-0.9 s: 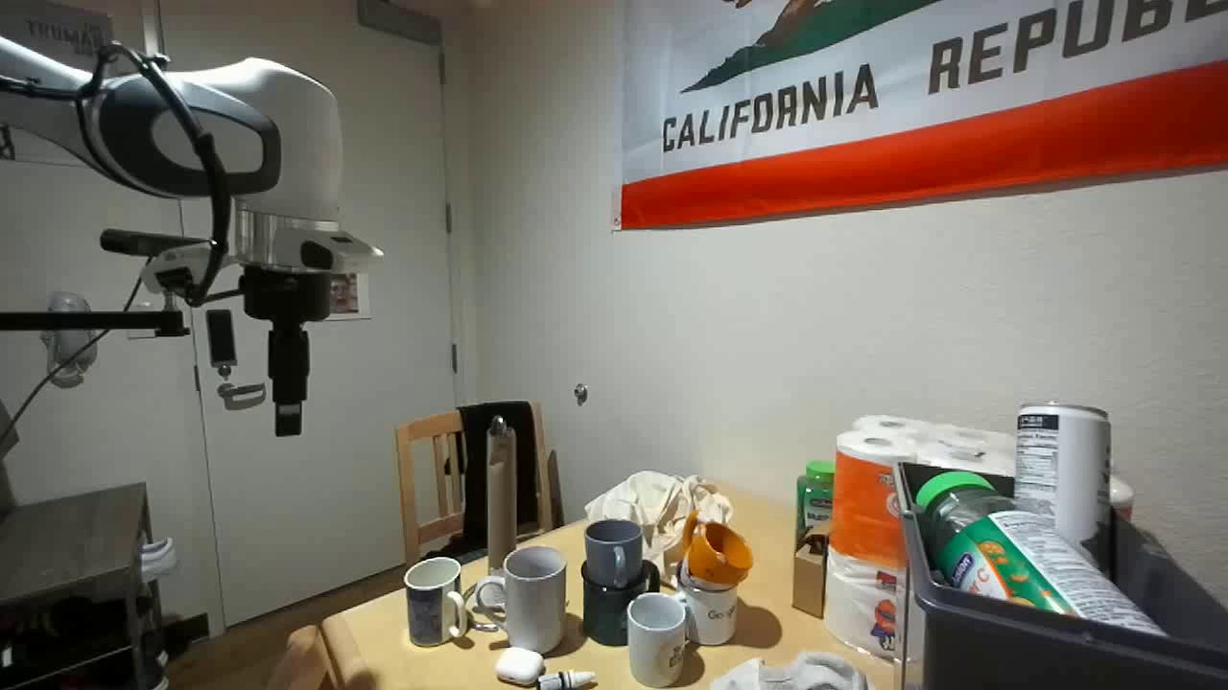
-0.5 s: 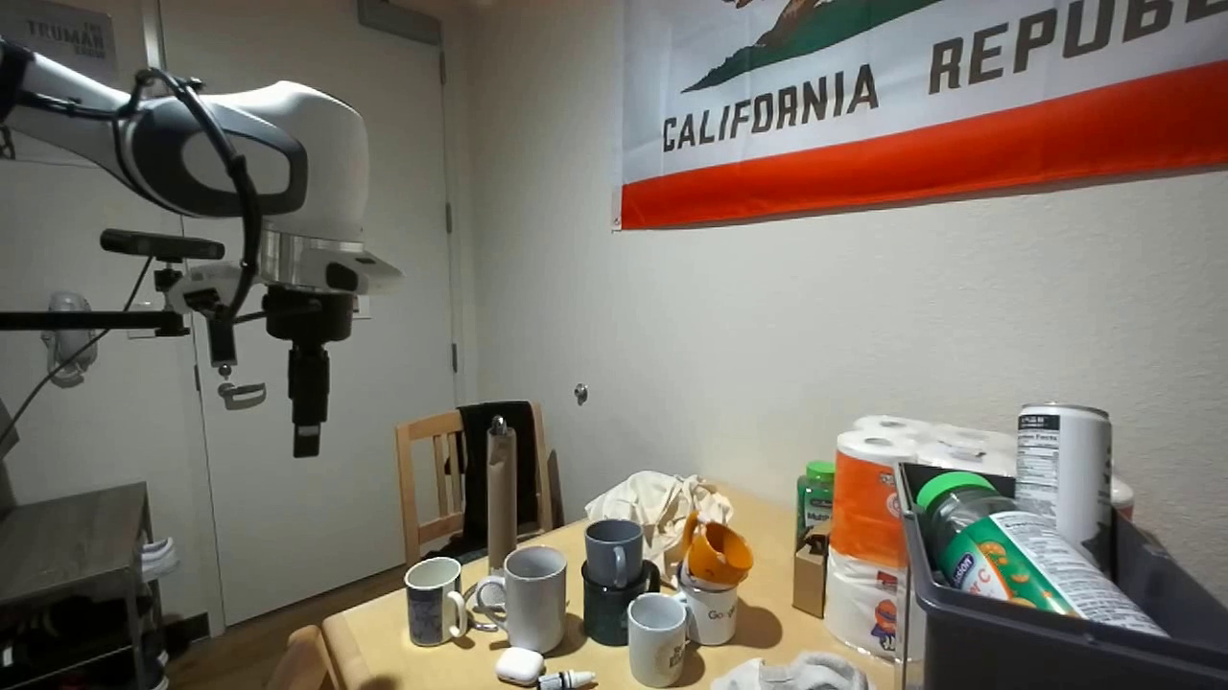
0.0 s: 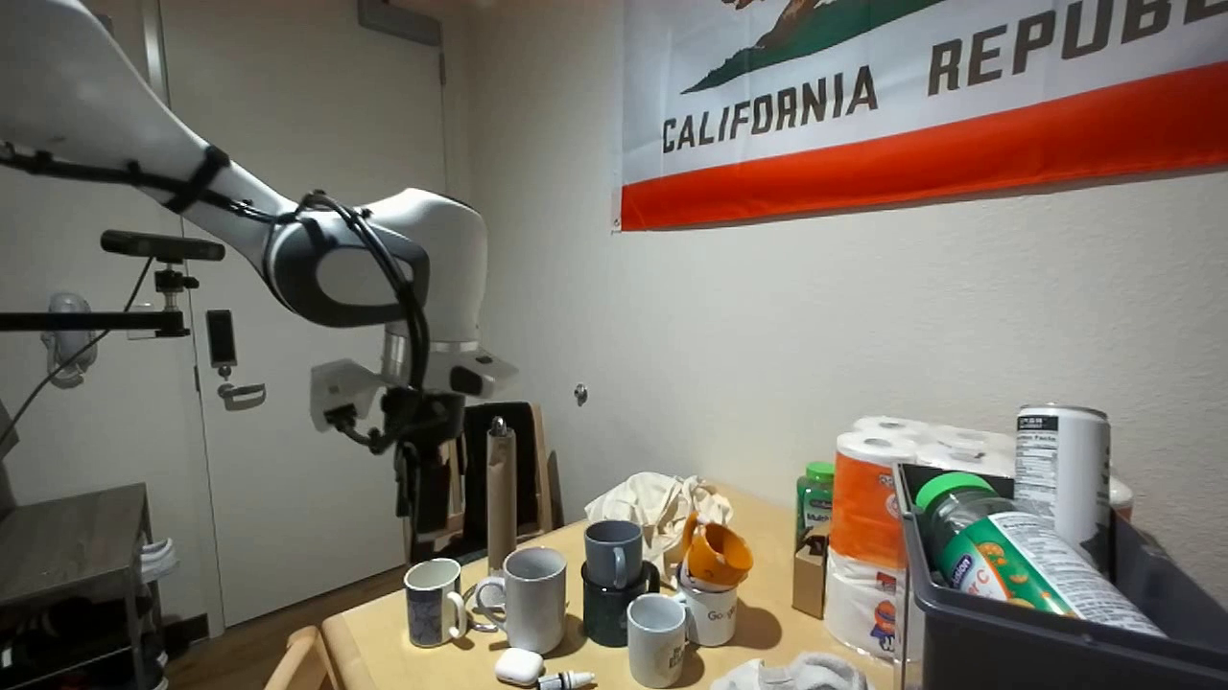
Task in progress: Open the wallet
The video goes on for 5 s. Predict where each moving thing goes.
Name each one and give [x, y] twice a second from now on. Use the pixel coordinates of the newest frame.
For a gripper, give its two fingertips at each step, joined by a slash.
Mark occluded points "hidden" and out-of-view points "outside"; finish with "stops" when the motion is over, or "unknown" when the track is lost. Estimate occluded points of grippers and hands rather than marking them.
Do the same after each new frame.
gripper: [422, 554]/[406, 512] [462, 581]/[444, 537] [494, 629]/[475, 579] [551, 682]/[524, 628] outside/[548, 660] outside/[562, 669] outside/[564, 669] outside/[575, 663] outside/[572, 665] outside/[561, 645] outside/[534, 633]

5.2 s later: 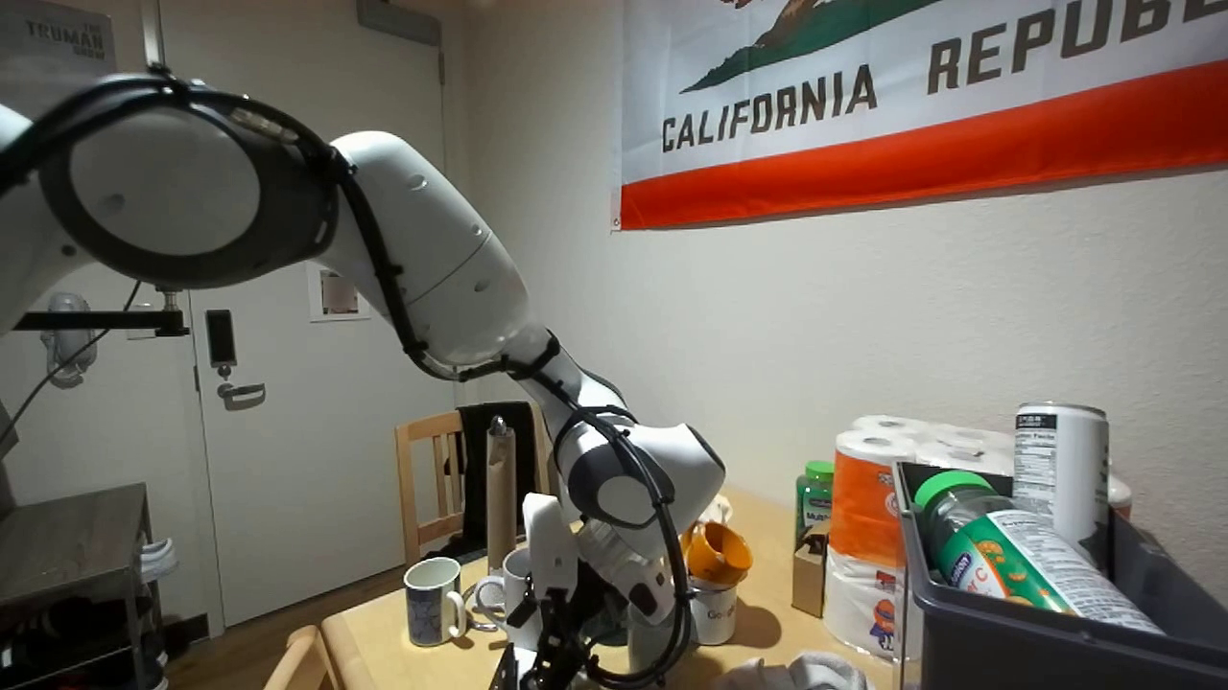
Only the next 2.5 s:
gripper: outside/[515, 628] outside/[481, 622] outside/[468, 625] [488, 669]/[487, 604] [507, 628]/[500, 572] [504, 568]/[496, 526]

